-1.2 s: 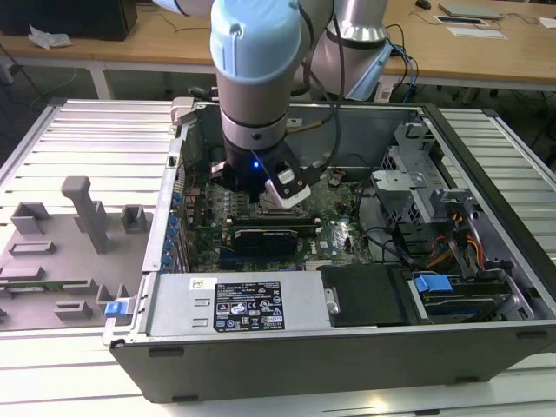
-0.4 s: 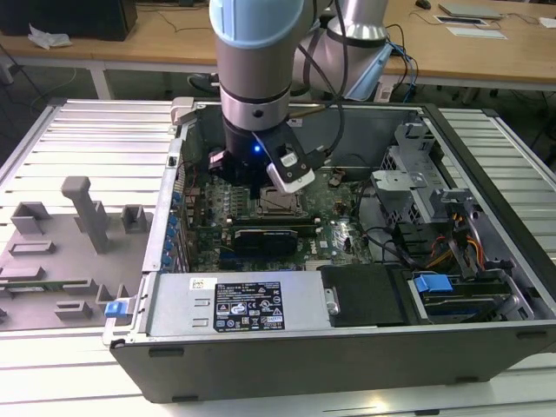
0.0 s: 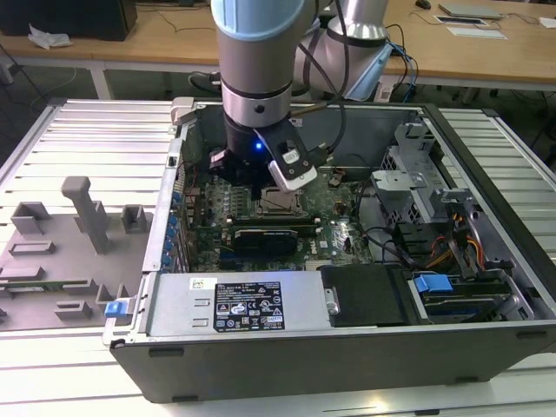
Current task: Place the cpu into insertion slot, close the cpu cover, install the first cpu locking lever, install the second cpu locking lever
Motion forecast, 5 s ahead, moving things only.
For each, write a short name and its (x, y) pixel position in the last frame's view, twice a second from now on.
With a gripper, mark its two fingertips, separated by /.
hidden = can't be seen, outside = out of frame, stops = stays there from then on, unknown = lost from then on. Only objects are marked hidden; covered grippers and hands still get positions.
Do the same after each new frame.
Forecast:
gripper: (258, 197)/(258, 197) (266, 197)/(266, 197) (273, 200)/(273, 200) (270, 205)/(270, 205) (265, 209)/(264, 209) (261, 211)/(261, 211) (260, 213)/(259, 213) (259, 216)/(259, 216) stops

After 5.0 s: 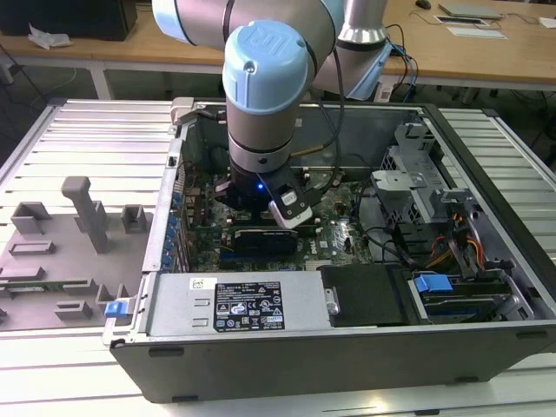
gripper: (257, 217)/(257, 217) (256, 216)/(256, 216) (256, 215)/(256, 215) (257, 205)/(256, 205) (259, 207)/(259, 207) (270, 207)/(270, 207) (275, 207)/(274, 207) (274, 204)/(274, 204) (276, 199)/(276, 199) stops

